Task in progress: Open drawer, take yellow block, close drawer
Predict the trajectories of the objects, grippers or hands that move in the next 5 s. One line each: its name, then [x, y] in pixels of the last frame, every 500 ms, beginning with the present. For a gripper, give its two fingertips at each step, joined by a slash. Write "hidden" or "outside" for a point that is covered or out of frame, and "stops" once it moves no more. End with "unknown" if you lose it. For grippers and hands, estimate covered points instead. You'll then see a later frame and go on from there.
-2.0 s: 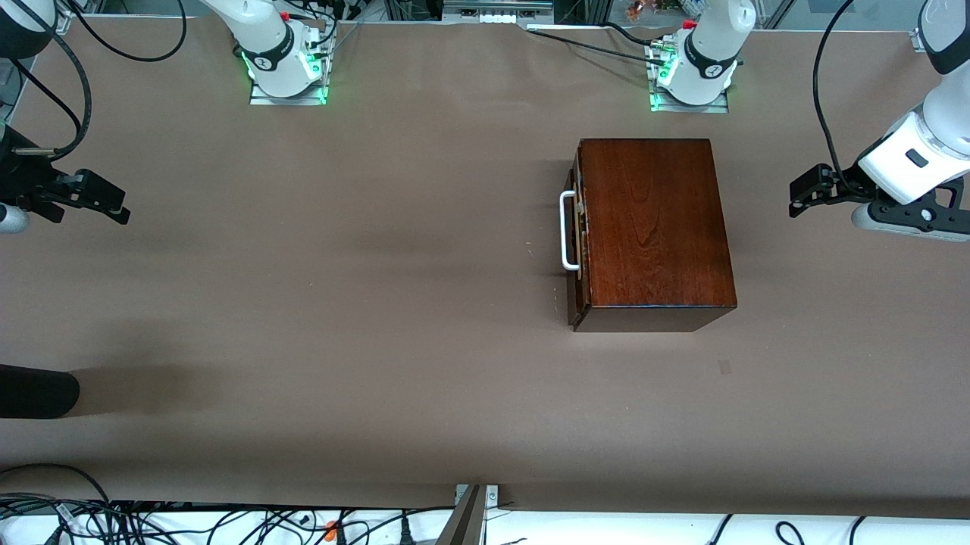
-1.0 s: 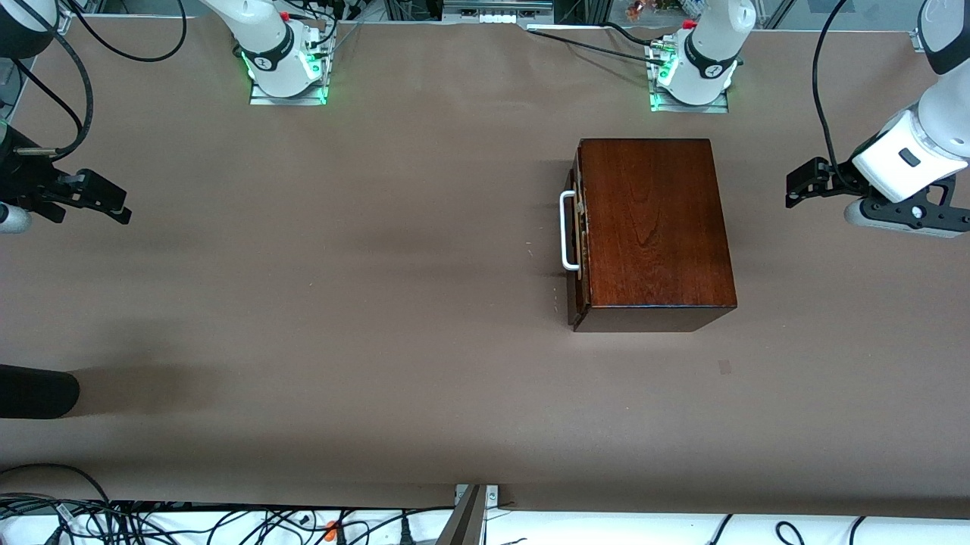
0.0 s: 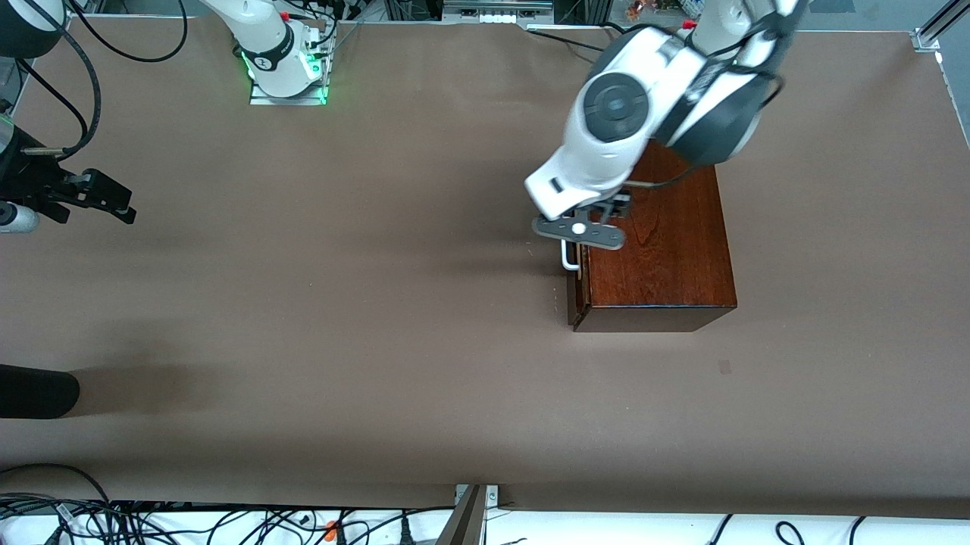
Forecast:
wooden drawer with white handle: [641, 233] [641, 233] [641, 233] [640, 233] [636, 233] [628, 233] [620, 233] [604, 233] [594, 233] stops
yellow block: hidden hidden hidden hidden hidden hidden [574, 216] [560, 214] [550, 213] stops
robot's left gripper: [551, 205]/[600, 216] [528, 225]/[573, 232] [529, 242]/[572, 247] [527, 246]/[570, 249] [515, 246]/[557, 249] [497, 248]/[539, 250] [494, 250]/[536, 249] [475, 249]/[518, 248] [469, 249]/[512, 248] [466, 238]/[510, 237] [502, 217]/[553, 215]

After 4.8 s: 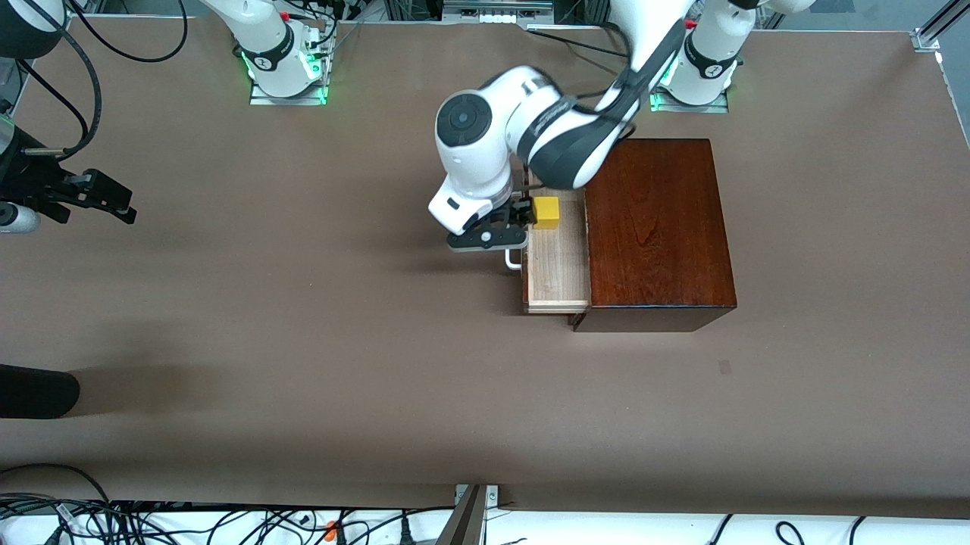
yellow block: [546, 212] [546, 212] [546, 212] [546, 212] [546, 212] [546, 212] [546, 212] [546, 212] [544, 210] [539, 206] [462, 228]
robot's left gripper: [474, 230]/[520, 227] [580, 218]/[637, 221] [714, 217]/[776, 232] [786, 220]/[846, 236] [800, 206]/[860, 215] [791, 201]/[850, 210] [792, 200]/[851, 209] [792, 200]/[851, 208] [793, 200]/[851, 208] [792, 199]/[851, 209] [785, 199]/[843, 209]
robot's right gripper: [69, 217]/[130, 218] [76, 219]/[138, 220] [226, 192]/[282, 201] [390, 147]/[430, 177] [498, 155]/[511, 197] [536, 171]/[543, 210] [540, 184]/[547, 222] [542, 188]/[549, 225] [544, 207]/[547, 229] [542, 197]/[545, 220] [463, 214]/[474, 240]

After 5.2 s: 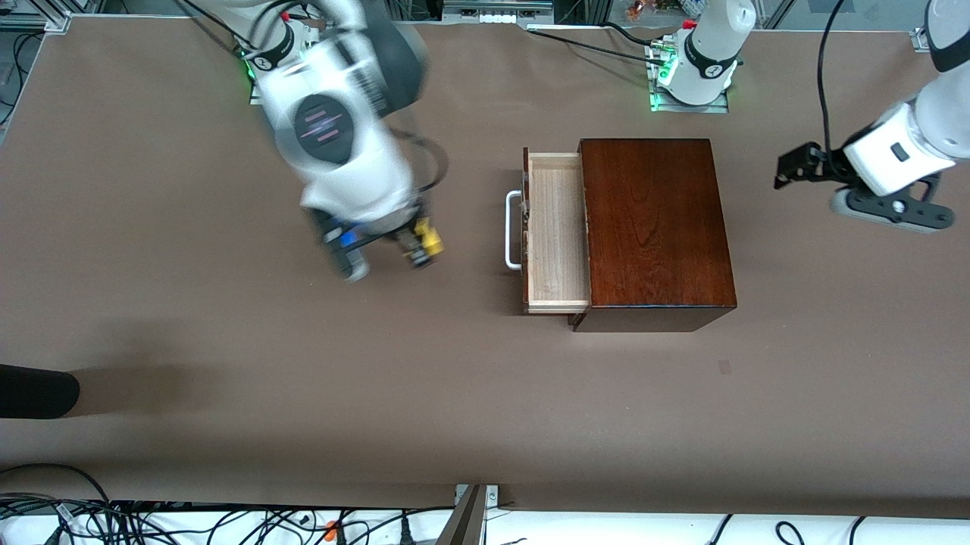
wooden drawer with white handle: [590, 233] [590, 233] [590, 233] [598, 233] [606, 233] [617, 233] [636, 233] stops
yellow block: [427, 239] [263, 282] [165, 325] [184, 336] [202, 346] [215, 354] stops
robot's left gripper: [777, 183]/[833, 197] [648, 166]/[691, 201] [541, 194]/[563, 240] [475, 207]/[471, 249] [498, 217]/[493, 257] [527, 218]/[526, 259] [549, 220]/[549, 262] [559, 222]/[560, 265] [561, 208]/[573, 253] [640, 191]/[683, 229] [764, 227]/[826, 238]
robot's right gripper: [408, 231]/[422, 256] [241, 279]/[267, 295] [149, 328]/[176, 332] [187, 359]/[212, 359] [194, 356]/[218, 355] [190, 355]/[225, 354] [147, 348]/[193, 345] [75, 287]/[128, 290] [69, 247]/[125, 252] [101, 229]/[155, 232] [99, 222]/[154, 225]

